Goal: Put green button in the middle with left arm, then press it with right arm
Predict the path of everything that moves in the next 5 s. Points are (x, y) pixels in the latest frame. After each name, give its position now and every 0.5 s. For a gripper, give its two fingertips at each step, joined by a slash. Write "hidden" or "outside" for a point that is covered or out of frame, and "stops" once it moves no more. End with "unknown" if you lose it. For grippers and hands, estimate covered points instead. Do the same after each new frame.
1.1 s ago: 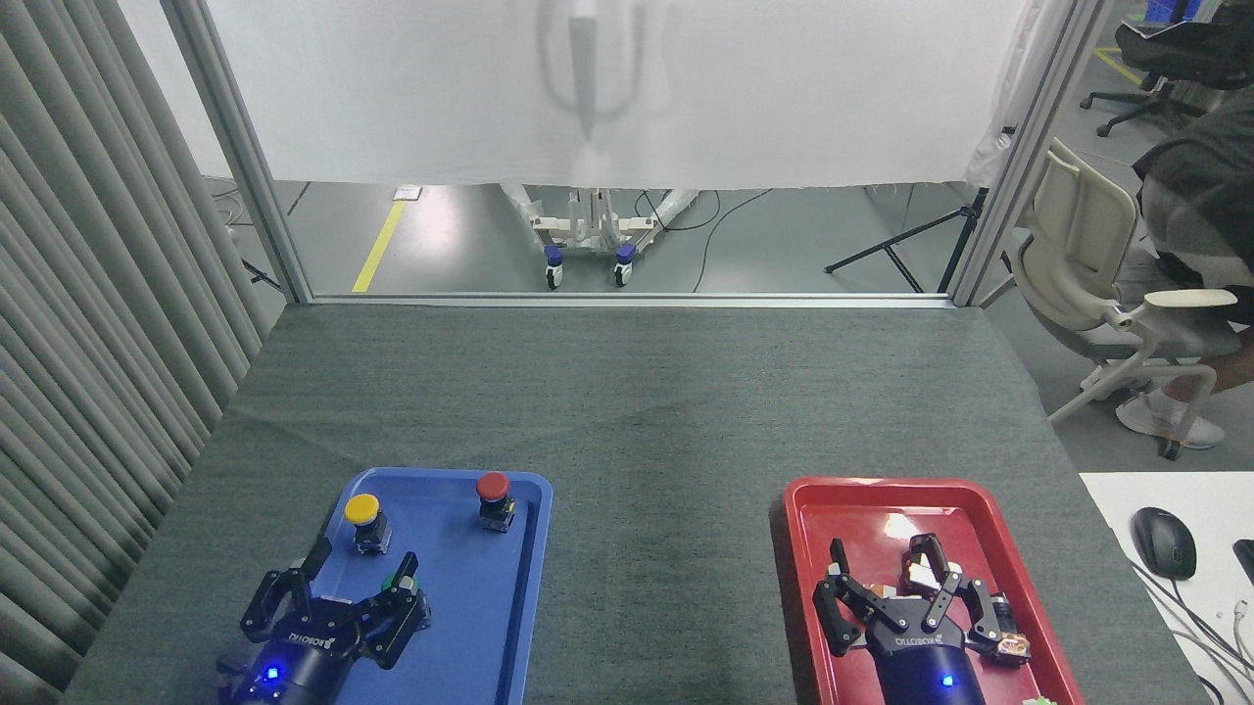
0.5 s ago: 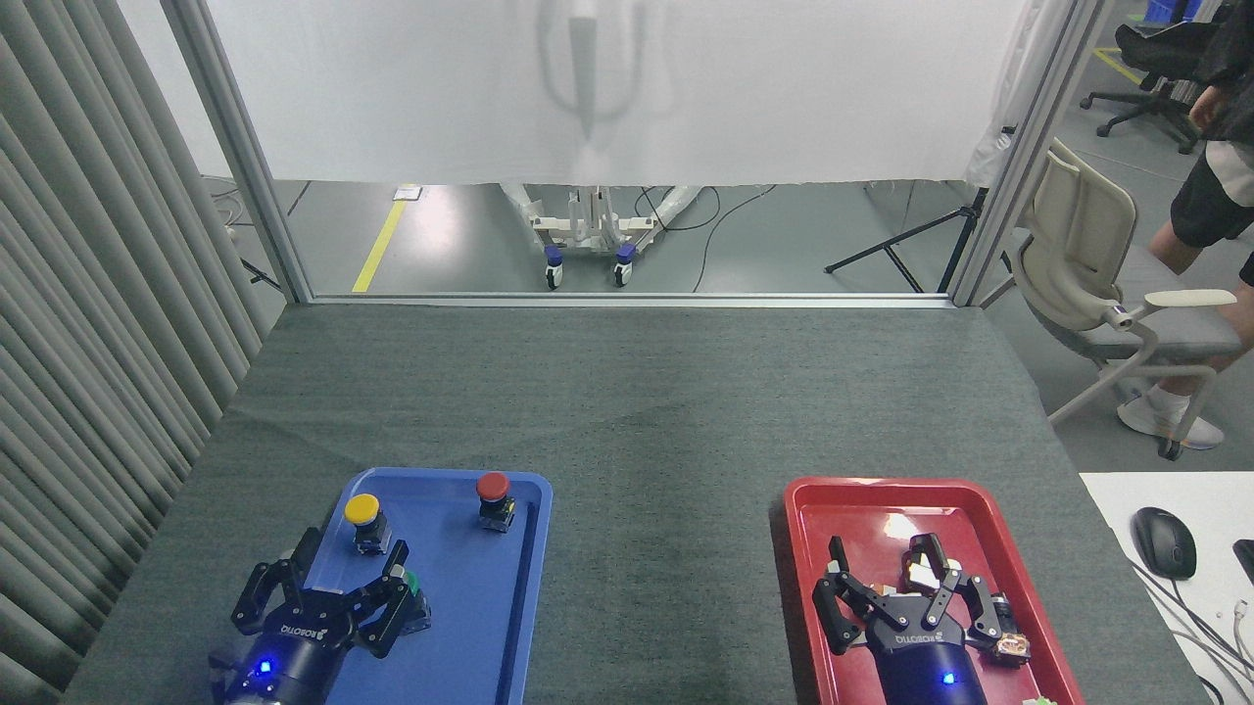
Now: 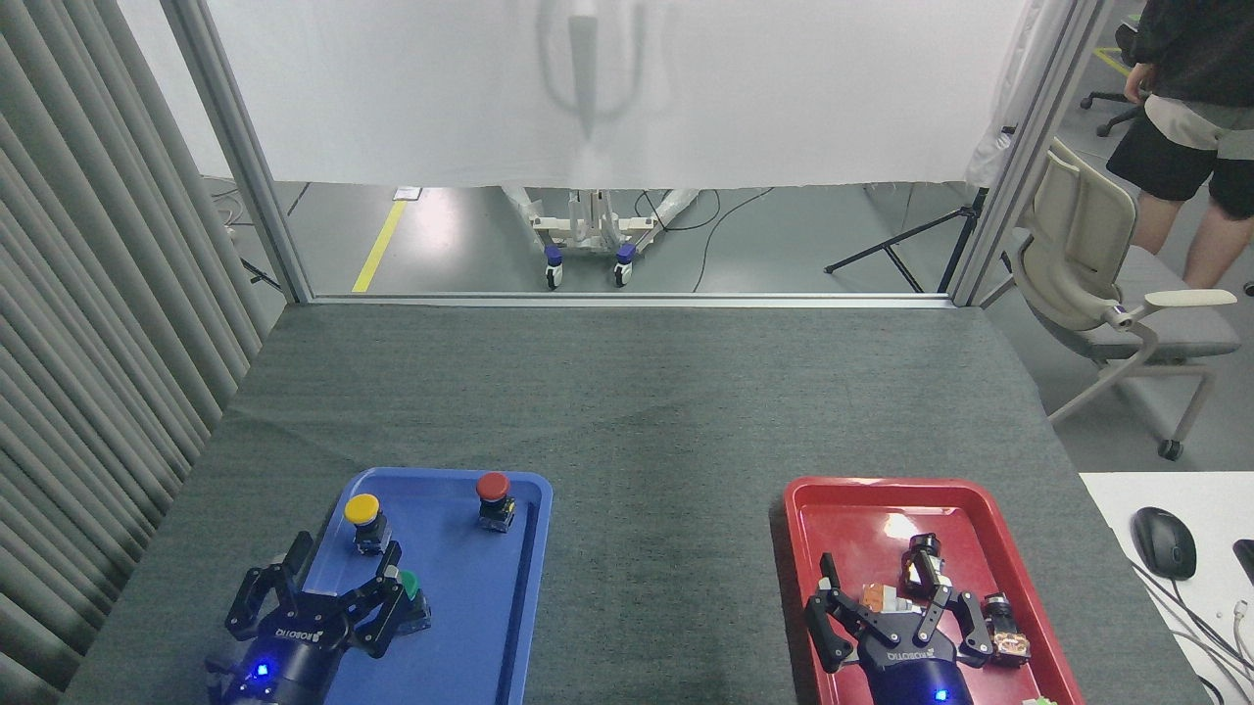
green push button: (406, 601) (406, 601) (406, 601) (406, 601) (406, 601) (406, 601) (406, 601) (434, 589) (538, 560) (644, 549) (666, 565)
robot's left gripper: (308, 529)/(390, 537) (311, 523)/(393, 531) (306, 515)/(388, 524) (306, 527)/(388, 535) (330, 595)/(409, 602) (348, 601)/(423, 603) (384, 589)/(435, 592) (413, 591)/(413, 591) (570, 529)/(570, 529) (661, 532)/(661, 532) (642, 534)/(704, 573)
robot's right gripper: (915, 555)/(829, 558) (926, 568)/(839, 571) (925, 567)/(837, 570) (946, 563)/(857, 563) (968, 574)/(878, 570) (988, 601)/(898, 592) (973, 569)/(885, 562) (952, 551)/(866, 552) (950, 555)/(864, 556) (944, 552)/(859, 555) (937, 555)/(854, 559)

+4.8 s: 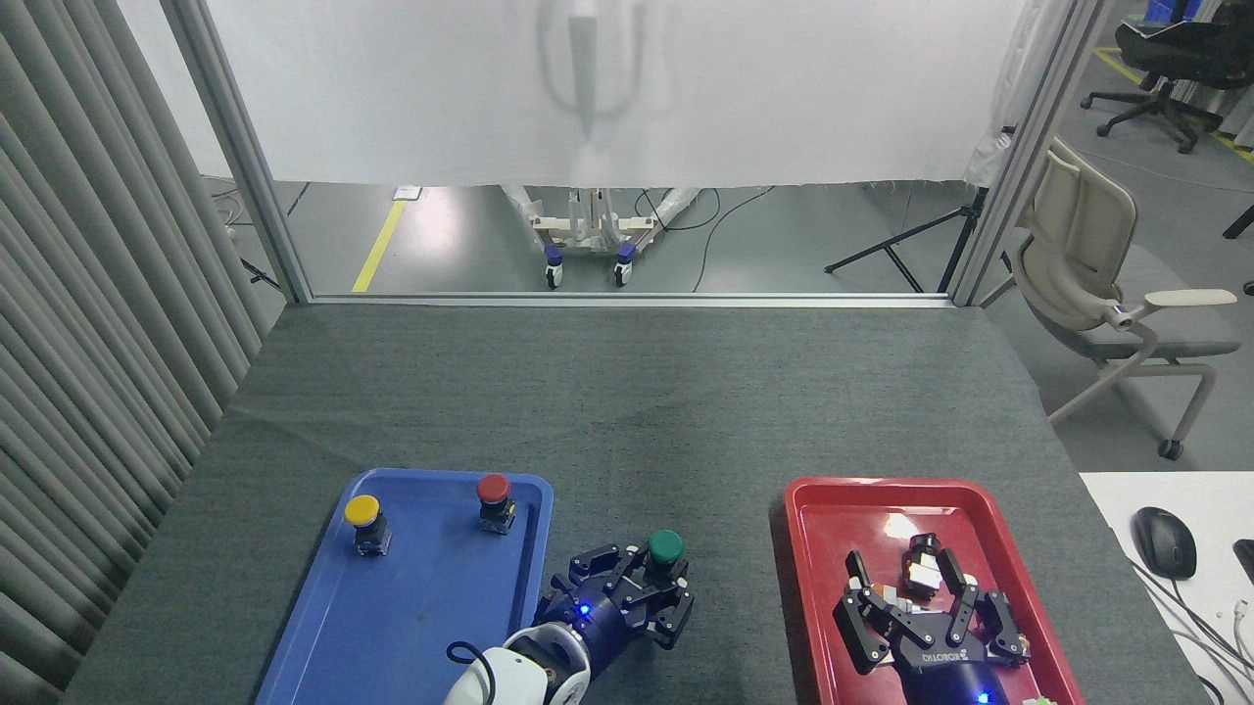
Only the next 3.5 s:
robot's left gripper: (661, 538)/(682, 551) (661, 539)/(723, 582) (456, 513)/(535, 533) (310, 529)/(392, 540) (307, 530)/(388, 539) (309, 517)/(390, 526) stops
robot's right gripper: (938, 553)/(855, 557) (937, 554)/(853, 558) (884, 546)/(848, 549) (773, 533)/(773, 533) (675, 524)/(675, 524) (664, 557)/(664, 557) (678, 514)/(678, 514) (861, 515)/(781, 518)

